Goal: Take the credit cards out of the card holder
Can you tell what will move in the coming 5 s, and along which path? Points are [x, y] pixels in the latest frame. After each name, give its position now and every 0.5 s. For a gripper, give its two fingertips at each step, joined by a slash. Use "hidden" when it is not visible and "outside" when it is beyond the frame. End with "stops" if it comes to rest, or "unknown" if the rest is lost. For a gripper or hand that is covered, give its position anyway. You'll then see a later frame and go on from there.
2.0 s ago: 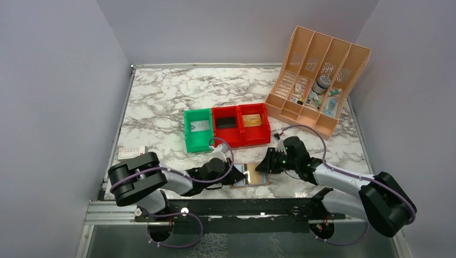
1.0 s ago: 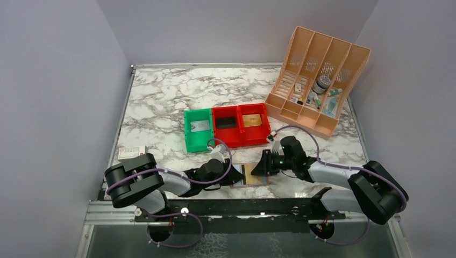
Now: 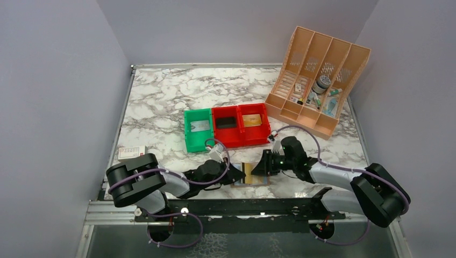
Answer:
gold card with black stripe: [249, 172] [238, 165] [229, 157] [232, 156] [236, 155] [238, 155] [239, 155] [239, 155] [239, 153] [244, 143] [254, 127]
robot's left gripper: [245, 174]/[245, 174] [234, 167]/[234, 167] [228, 159]/[228, 159] [227, 155]/[227, 155] [233, 156]/[233, 156] [235, 157]/[235, 157] [236, 156]/[236, 156] [236, 157]/[236, 157] [236, 157]/[236, 157] [228, 157]/[236, 163] [217, 160]/[230, 164]
robot's right gripper: [252, 172]/[256, 171] [252, 160]/[260, 157] [255, 150]/[266, 143] [245, 158]/[250, 152] [245, 159]/[245, 153] [243, 158]/[242, 154] [241, 157]/[240, 156] [241, 157]/[241, 156] [240, 156]/[240, 156] [242, 144]/[242, 143] [256, 128]/[257, 128]

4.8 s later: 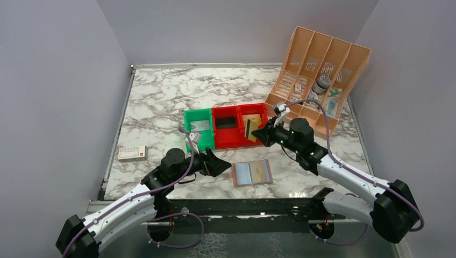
gold card with black stripe: [252, 130] [255, 123] [253, 122] [250, 120] hidden hidden hidden [251, 120] stops
robot's left gripper: [219, 160]/[231, 164] [213, 162]/[228, 165] [212, 163]/[227, 167] [211, 160]/[226, 165] stops
robot's right gripper: [252, 132]/[253, 132] [258, 122]/[259, 121] [255, 116]/[256, 115] [253, 117]/[253, 116] [251, 119]/[253, 117] [251, 124]/[253, 120] [253, 123]/[255, 119] [247, 116]/[249, 115] [247, 130]/[248, 129] [246, 128]/[247, 128] [245, 123]/[246, 123]

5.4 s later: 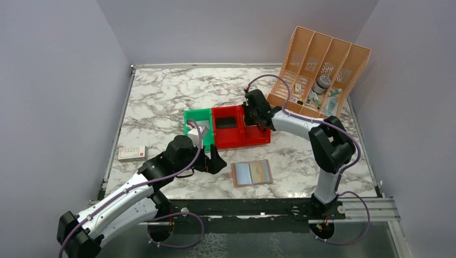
robot's left gripper: [210, 158]/[226, 164] [210, 158]/[226, 164] [210, 159]/[226, 164] [210, 159]/[226, 164] [225, 166]/[237, 171] [235, 172]/[247, 177] [236, 173]/[243, 176] [235, 177]/[238, 178] stops
robot's right gripper: [245, 120]/[246, 120] [248, 126]/[249, 126] [245, 125]/[247, 124] [247, 118]/[254, 116] [258, 146]/[270, 145] [258, 166]/[264, 165] [259, 171]/[265, 171] stops

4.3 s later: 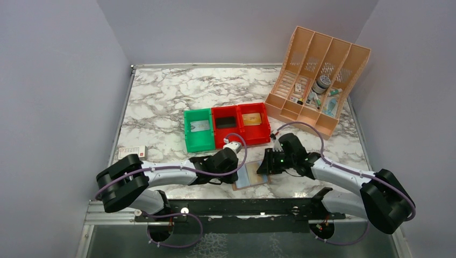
second gold card with black stripe: [255, 172] [255, 172] [254, 171] [254, 172] [254, 173] [255, 174] [254, 173] [251, 172] [249, 172] [244, 172] [238, 175]
robot's left gripper: [236, 177]/[238, 178] [236, 177]/[238, 178] [236, 177]/[237, 178] [236, 177]/[237, 177] [235, 177]/[236, 178] [235, 177]/[236, 178] [234, 177]/[236, 177] [234, 177]/[235, 178] [234, 177]/[235, 178] [232, 173]/[234, 173] [224, 169]/[227, 169]
robot's right gripper: [257, 172]/[262, 171] [260, 170]/[262, 169] [258, 169]/[261, 169] [257, 168]/[259, 168] [256, 172]/[259, 171] [256, 168]/[261, 167] [256, 171]/[260, 170] [252, 171]/[256, 171] [248, 170]/[251, 170] [243, 170]/[246, 170] [234, 171]/[237, 171]

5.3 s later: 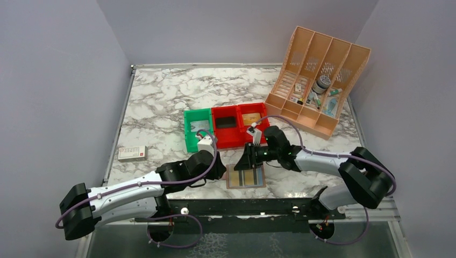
robot's left gripper: [220, 168]/[225, 168] [226, 170]/[233, 172] [228, 175]/[235, 176] [229, 177]/[234, 178] [234, 174]/[239, 175] [238, 174]/[241, 174] [236, 172]/[240, 173] stops
robot's right gripper: [235, 168]/[237, 168] [243, 174]/[247, 174] [241, 174]/[245, 174] [243, 172]/[247, 172] stops

